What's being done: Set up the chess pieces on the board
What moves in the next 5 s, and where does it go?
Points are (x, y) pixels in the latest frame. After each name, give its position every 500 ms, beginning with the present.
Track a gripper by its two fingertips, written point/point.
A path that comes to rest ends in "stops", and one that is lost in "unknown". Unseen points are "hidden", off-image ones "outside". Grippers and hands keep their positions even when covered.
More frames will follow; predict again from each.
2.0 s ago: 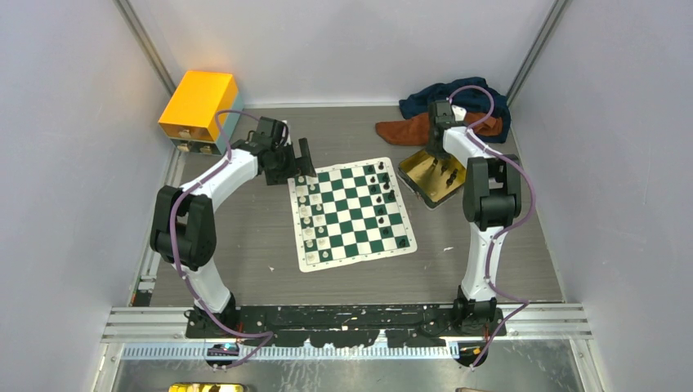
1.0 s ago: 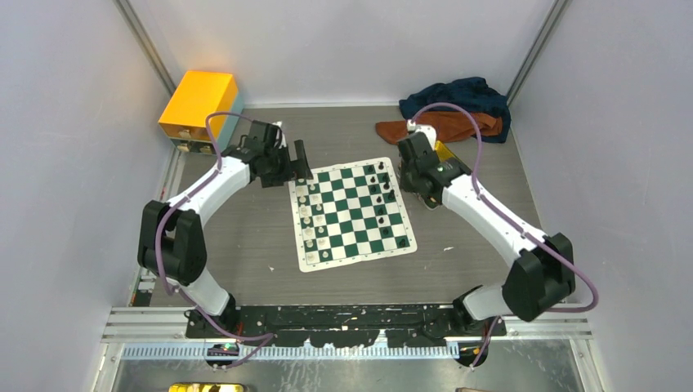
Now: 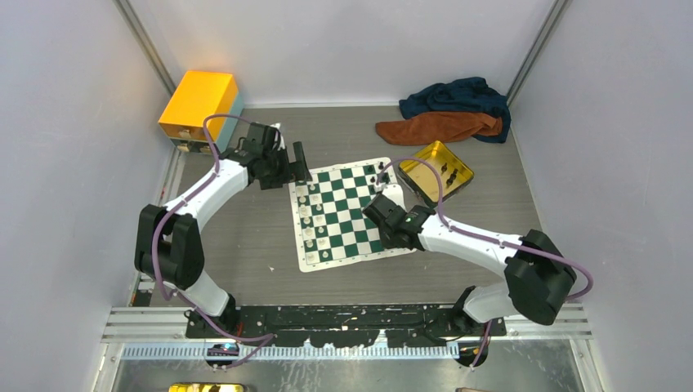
right gripper: (388, 244)/(393, 244) (386, 244)/(391, 244) (386, 245)/(391, 245) (385, 246)/(392, 246) (385, 233)/(394, 233) (399, 197)/(408, 199) (438, 177)/(446, 181) (445, 174)/(452, 178) stops

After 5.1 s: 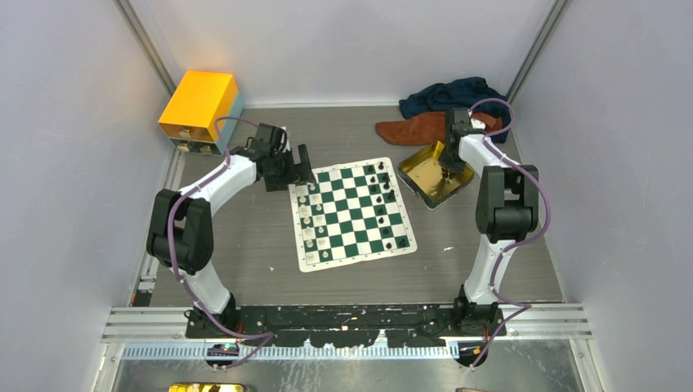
black chess piece: (446, 177) (442, 166) (415, 174) (403, 206) (399, 213) (396, 216) stops
right gripper: (444, 171)/(449, 173) (440, 160)/(445, 163) (413, 170)/(418, 172) (400, 202)/(405, 203) (395, 209)/(402, 210) (393, 211)/(399, 212) (391, 213)/(398, 213) (390, 213)/(398, 213) (398, 198)/(406, 199) (421, 174)/(428, 177) (439, 166)/(446, 169)

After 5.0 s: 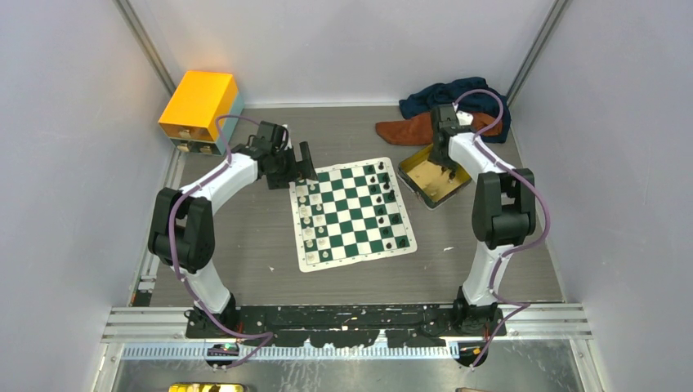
right gripper: (440, 166)/(447, 169) (441, 164)/(449, 167) (442, 164)/(449, 167) (443, 165)/(448, 167) (437, 172)/(442, 174) (420, 193)/(426, 194) (404, 213)/(409, 215) (400, 220)/(405, 221) (397, 227)/(402, 227) stops

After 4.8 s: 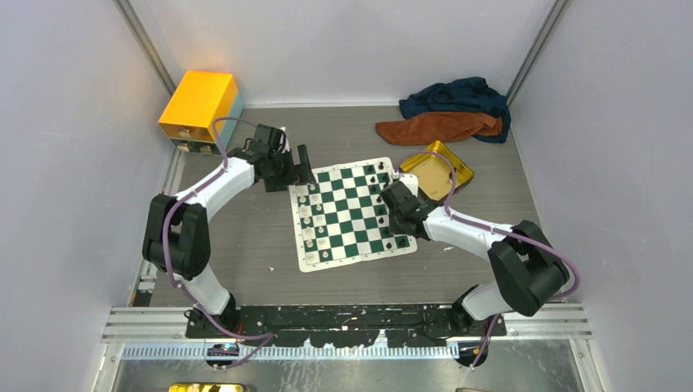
black chess piece: (453, 174) (453, 174) (453, 174) (453, 174) hidden (453, 174) (453, 174) (453, 174) (453, 174) (450, 170) (426, 163)
right gripper: (395, 230)/(401, 230) (394, 230)/(402, 230) (392, 223)/(401, 223) (391, 208)/(400, 209) (430, 174)/(437, 178) (444, 168)/(451, 171) (449, 169)/(457, 172) (450, 169)/(457, 172) (452, 169)/(457, 171) (449, 166)/(454, 168) (424, 160)/(429, 162)

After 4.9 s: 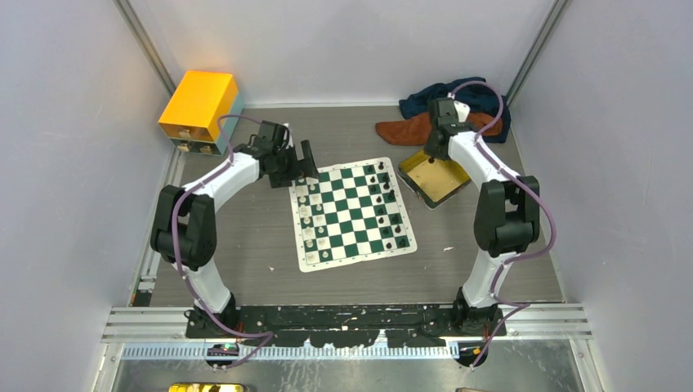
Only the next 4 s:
black chess piece: (432, 158) (401, 182) (396, 200) (395, 202) stops
left gripper: (317, 177)/(301, 179) (316, 181)/(300, 183) (315, 181)/(299, 183) (315, 181)/(299, 183) (315, 181)/(299, 183) (315, 181)/(299, 183) (314, 182)/(298, 184) (306, 179)/(289, 182) (283, 171)/(263, 176)
right gripper: (430, 155)/(435, 157) (398, 180)/(404, 181) (393, 198)/(400, 198) (392, 200)/(398, 200) (390, 203)/(397, 203) (389, 203)/(397, 203) (388, 202)/(397, 202) (396, 193)/(408, 194) (419, 168)/(438, 174)

